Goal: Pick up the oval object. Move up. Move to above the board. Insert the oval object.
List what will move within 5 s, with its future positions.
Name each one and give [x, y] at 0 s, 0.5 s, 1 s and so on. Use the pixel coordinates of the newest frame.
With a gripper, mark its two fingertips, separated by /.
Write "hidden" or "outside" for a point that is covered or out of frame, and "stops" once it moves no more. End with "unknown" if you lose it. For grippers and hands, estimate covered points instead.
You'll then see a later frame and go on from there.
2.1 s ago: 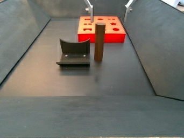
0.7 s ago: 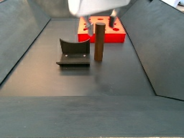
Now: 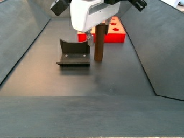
brown oval peg: [99, 42] [99, 42] [99, 42] [100, 41] [101, 41] [101, 41] [102, 28] [108, 19] [108, 7] [106, 3] hidden
gripper: [92, 44]/[104, 35] [92, 45]/[105, 35] [94, 45]/[105, 35] [98, 43]/[103, 38] [98, 42]/[103, 37] [99, 43]/[104, 38] [99, 30]/[104, 26] [106, 17]/[112, 12] outside outside outside

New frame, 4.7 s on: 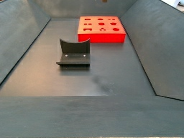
brown oval peg: [105, 1] hidden hidden hidden hidden hidden [104, 1] [103, 3] [102, 4] [101, 6] [101, 8]
gripper: outside outside outside outside outside outside outside outside outside outside/[100, 1] [102, 1]/[100, 3]

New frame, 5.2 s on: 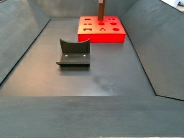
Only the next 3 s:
gripper: [102, 1]/[100, 3] [102, 1]/[100, 3] [102, 2]/[101, 4] [102, 2]/[101, 4] [103, 2]/[102, 5] [103, 6]/[102, 8] [103, 7]/[102, 9]

